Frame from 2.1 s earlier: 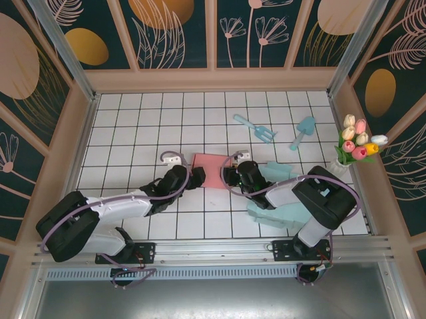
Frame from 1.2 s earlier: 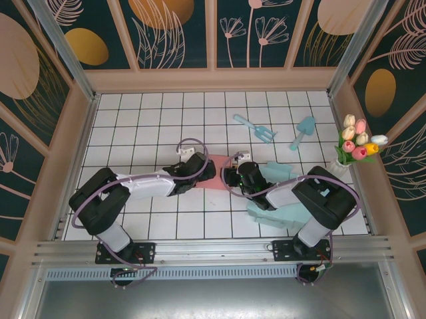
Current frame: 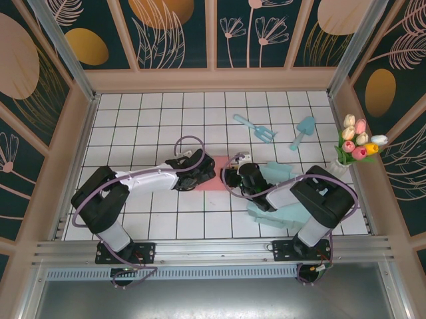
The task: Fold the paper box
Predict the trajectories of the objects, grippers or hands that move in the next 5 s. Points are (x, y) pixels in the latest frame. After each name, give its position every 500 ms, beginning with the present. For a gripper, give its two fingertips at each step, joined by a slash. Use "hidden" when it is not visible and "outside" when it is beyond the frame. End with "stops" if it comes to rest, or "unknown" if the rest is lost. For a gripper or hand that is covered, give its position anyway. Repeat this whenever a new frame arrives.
pink paper box: (210, 173) (209, 175) (211, 176) (213, 173) (214, 172) (214, 171) (212, 168) (212, 167) stops
robot's left gripper: (190, 181)/(208, 172) (193, 187)/(211, 175) (196, 188)/(213, 176) (198, 185)/(214, 172) (198, 184)/(214, 172) (195, 181)/(212, 170) (193, 177)/(210, 168) (193, 176)/(211, 167) (193, 175)/(211, 166) (194, 173)/(211, 165) (191, 171)/(210, 164)
robot's right gripper: (223, 169)/(232, 168) (222, 169)/(231, 168) (223, 171)/(234, 171) (228, 180)/(239, 178) (222, 193)/(233, 190) (217, 189)/(228, 186) (214, 185)/(226, 182) (213, 189)/(225, 185) (212, 183)/(224, 178) (214, 181)/(226, 176) (215, 174)/(228, 170)

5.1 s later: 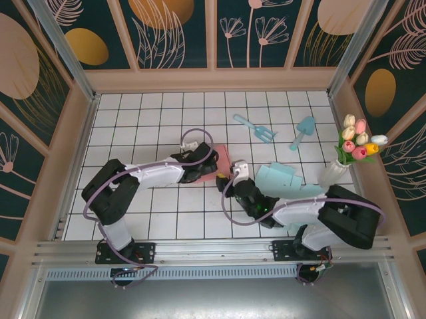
robot's left gripper: (190, 169)/(209, 163) (180, 161)/(202, 159) (186, 173)/(204, 162) (190, 181)/(206, 167) (178, 178)/(196, 165) (183, 180)/(200, 167) (189, 183)/(204, 168) (193, 185)/(207, 169) (194, 186)/(207, 169) (194, 187)/(207, 170) (190, 183)/(206, 168)
robot's right gripper: (220, 173)/(233, 169) (227, 155)/(240, 153) (219, 158)/(231, 156) (218, 163)/(228, 162) (217, 164)/(227, 162) (217, 164)/(227, 162) (217, 164)/(227, 163) stops

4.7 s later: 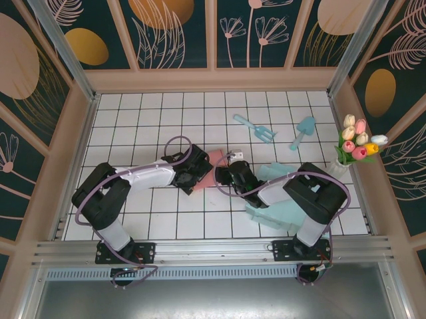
robot's left gripper: (193, 186)/(207, 170) (189, 182)/(205, 168) (186, 179)/(204, 167) (188, 179)/(205, 167) (190, 181)/(206, 168) stops
robot's right gripper: (216, 167)/(227, 166) (216, 167)/(227, 165) (216, 167)/(227, 166) (216, 167)/(227, 166) (217, 167)/(227, 165) (217, 167)/(228, 166) (217, 167)/(227, 166) (219, 166)/(230, 164) (220, 176)/(230, 174) stops

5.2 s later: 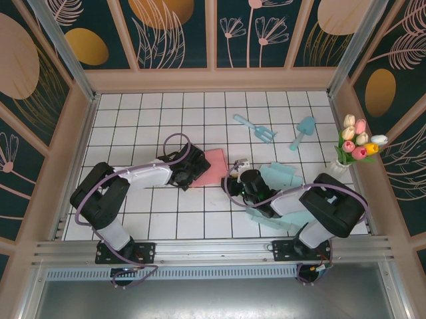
robot's left gripper: (190, 182)/(204, 168) (190, 181)/(204, 167) (190, 181)/(204, 166) (188, 179)/(202, 165) (189, 179)/(202, 164) (189, 179)/(202, 164) (187, 178)/(201, 163) (181, 180)/(197, 165) (179, 149)/(201, 143) (190, 141)/(208, 141) (195, 143)/(211, 142)
robot's right gripper: (223, 178)/(230, 177) (223, 178)/(230, 176) (222, 177)/(230, 174) (220, 173)/(229, 170) (221, 172)/(231, 169) (221, 174)/(228, 173) (218, 171)/(225, 169) (222, 169)/(229, 167) (230, 172)/(230, 172) (229, 177)/(229, 177) (225, 174)/(225, 174)

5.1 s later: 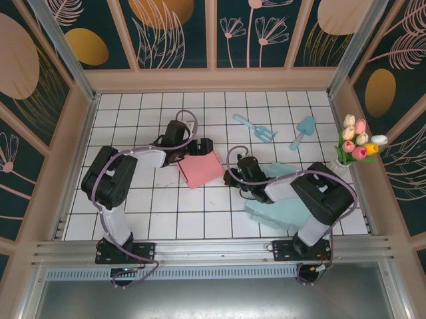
robot's left gripper: (194, 145)/(211, 145) (197, 153)/(211, 152) (200, 153)/(214, 152) (197, 154)/(213, 152) (186, 158)/(202, 153) (182, 174)/(197, 168) (184, 178)/(199, 173) (186, 180)/(200, 174) (182, 177)/(198, 169) (168, 169)/(184, 160) (175, 185)/(188, 177)
robot's right gripper: (226, 174)/(226, 174) (224, 170)/(224, 170) (220, 165)/(220, 165) (220, 164)/(220, 164) (229, 168)/(229, 168) (223, 190)/(223, 190) (214, 193)/(214, 193) (211, 192)/(211, 192) (208, 191)/(208, 191) (213, 183)/(223, 182) (217, 158)/(237, 153)

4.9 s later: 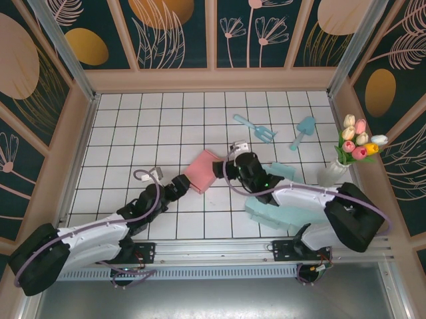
pink paper box: (203, 171) (203, 171) (202, 168) (190, 146) (176, 137) stops
light blue flat cardboard sheet: (288, 199) (288, 199) (288, 199) (288, 199) (288, 199) (288, 199) (288, 199) (288, 199) (288, 199) (287, 198) (280, 188)
robot's left gripper: (173, 185)/(187, 177) (180, 185)/(193, 176) (181, 172)/(194, 161) (170, 140)/(181, 127) (156, 132)/(167, 119) (150, 135)/(163, 122) (174, 168)/(190, 162) (214, 195)/(229, 194) (236, 206)/(248, 204) (248, 209)/(253, 208) (231, 170)/(231, 170)
robot's right gripper: (216, 162)/(237, 157) (210, 161)/(227, 155) (206, 164)/(221, 160) (195, 149)/(209, 148) (182, 137)/(196, 136) (192, 147)/(208, 146) (206, 159)/(230, 153) (252, 164)/(278, 163) (259, 170)/(284, 169) (260, 169)/(285, 168) (257, 162)/(283, 160)

